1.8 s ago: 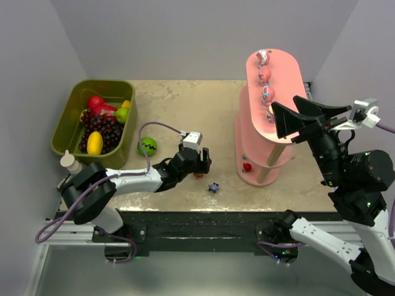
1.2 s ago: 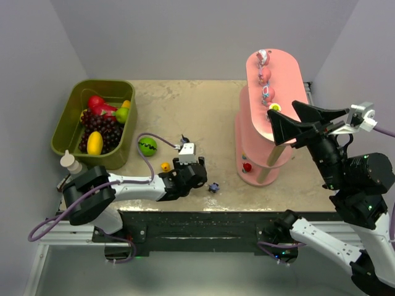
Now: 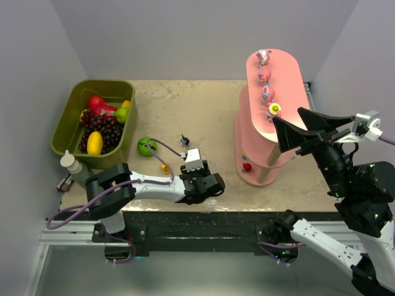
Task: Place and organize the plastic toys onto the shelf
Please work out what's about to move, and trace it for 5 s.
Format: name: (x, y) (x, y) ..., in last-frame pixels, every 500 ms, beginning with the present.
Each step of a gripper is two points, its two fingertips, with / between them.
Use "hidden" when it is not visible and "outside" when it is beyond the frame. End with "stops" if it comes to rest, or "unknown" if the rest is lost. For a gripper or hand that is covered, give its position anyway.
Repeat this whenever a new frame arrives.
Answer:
small brown and red figurine: hidden hidden hidden hidden hidden (214, 139) (219, 132) (230, 132) (236, 134) hidden hidden
robot's left gripper: (194, 173)/(206, 170) (195, 172)/(206, 169) (196, 171)/(204, 169) (196, 170)/(204, 168) (200, 155)/(208, 156) (207, 136)/(214, 140) (220, 124)/(224, 130) (231, 129)/(234, 136) (236, 131)/(238, 138) (241, 135)/(242, 142) (243, 136)/(244, 143)
robot's right gripper: (274, 114)/(297, 106) (278, 117)/(302, 109) (281, 119)/(305, 111) (281, 119)/(305, 111) (279, 119)/(303, 111) (278, 119)/(302, 111) (281, 115)/(304, 110) (278, 112)/(302, 109) stops

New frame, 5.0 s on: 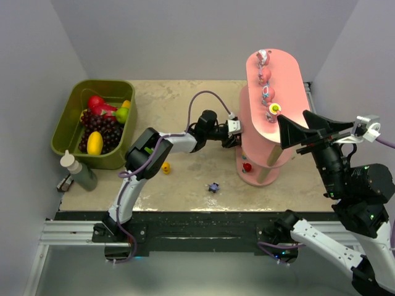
robot's left gripper: (243, 136)/(244, 143) (244, 135)/(245, 143) (243, 133)/(245, 146) (239, 131)/(242, 146) (215, 121)/(224, 135) (173, 130)/(188, 133) (162, 155)/(174, 155) (155, 169)/(164, 167) (157, 168)/(168, 166) (158, 167)/(169, 165) (160, 165)/(169, 163)
robot's right gripper: (279, 112)/(302, 108) (279, 112)/(303, 108) (279, 112)/(303, 108) (281, 112)/(305, 108) (277, 114)/(301, 110) (272, 119)/(295, 116) (273, 124)/(296, 119) (272, 125)/(295, 121) stops

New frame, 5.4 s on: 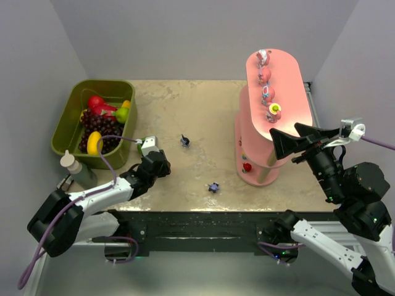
small yellow toy figure: (167, 166) (174, 166) (178, 168) hidden hidden hidden hidden (188, 163) (184, 162) (188, 164) (187, 168)
robot's left gripper: (162, 164)/(168, 163) (167, 160)/(173, 159) (181, 152)/(183, 152) (179, 163)/(186, 163) (173, 169)/(186, 170) (177, 168)/(184, 168) (182, 164)/(189, 165) (186, 168)/(192, 170) (182, 171)/(188, 172) (187, 168)/(190, 167) (188, 175)/(188, 173)
robot's right gripper: (271, 126)/(294, 121) (272, 126)/(295, 122) (275, 127)/(298, 122) (279, 129)/(302, 124) (279, 129)/(302, 124) (280, 129)/(303, 123) (274, 132)/(297, 124) (231, 151)/(244, 130) (208, 163)/(216, 139) (184, 190)/(188, 162) (182, 182)/(188, 155)

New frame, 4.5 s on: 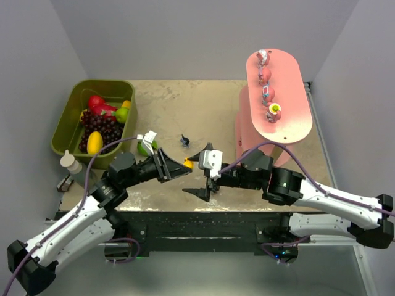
small yellow toy figure: (188, 164) (187, 168) (183, 176) (181, 184) (178, 188) (176, 192) (175, 193) (174, 185) (174, 183) (174, 181) (174, 179)
robot's left gripper: (189, 170)/(191, 169) (188, 175)/(188, 174) (184, 182)/(184, 181) (181, 190)/(182, 190) (179, 195)/(181, 194) (176, 194)/(179, 194) (169, 181)/(176, 184) (168, 181)/(176, 185) (170, 181)/(173, 183) stops
robot's right gripper: (183, 188)/(187, 160) (183, 184)/(189, 157) (190, 193)/(193, 166) (181, 193)/(183, 168) (177, 196)/(176, 182) (175, 198)/(174, 184) (174, 200)/(175, 186) (170, 192)/(175, 180) (169, 191)/(174, 179) stops

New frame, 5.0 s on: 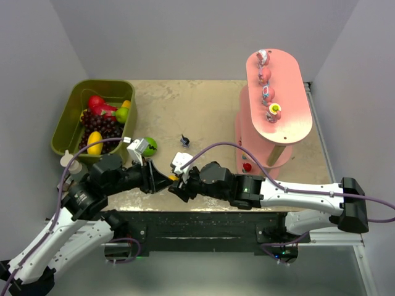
small yellow toy figure: (174, 179) (181, 169) (189, 159) (213, 133) (228, 124) (234, 123) (237, 127) stops
robot's left gripper: (170, 178)/(174, 180) (168, 171)/(174, 171) (185, 155)/(190, 153) (211, 126)/(217, 125) (227, 120)/(232, 119) (231, 118)/(236, 116) (235, 123)/(240, 122) (238, 123)/(243, 122) stops
robot's right gripper: (169, 188)/(175, 177) (173, 184)/(187, 161) (203, 167)/(219, 145) (211, 166)/(227, 145) (220, 164)/(236, 142) (220, 163)/(237, 141) (223, 162)/(239, 141) (224, 163)/(241, 142) stops

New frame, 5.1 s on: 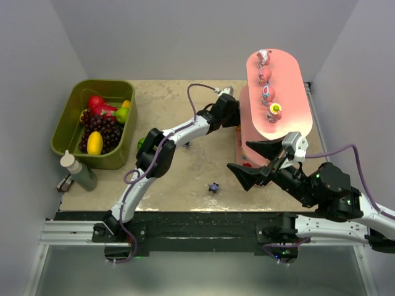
robot's left gripper: (236, 122)/(245, 121) (236, 124)/(246, 122) (234, 126)/(246, 124) (229, 127)/(241, 125) (198, 134)/(213, 131) (183, 156)/(199, 155) (204, 188)/(217, 183) (212, 191)/(222, 183) (213, 193)/(221, 186) (215, 189)/(221, 186) (212, 186)/(218, 184)
robot's right gripper: (226, 163)/(243, 142) (226, 162)/(243, 142) (223, 163)/(241, 143) (224, 161)/(242, 141) (223, 154)/(244, 141) (236, 151)/(255, 139) (240, 152)/(257, 140) (253, 153)/(267, 141) (258, 155)/(272, 143) stops

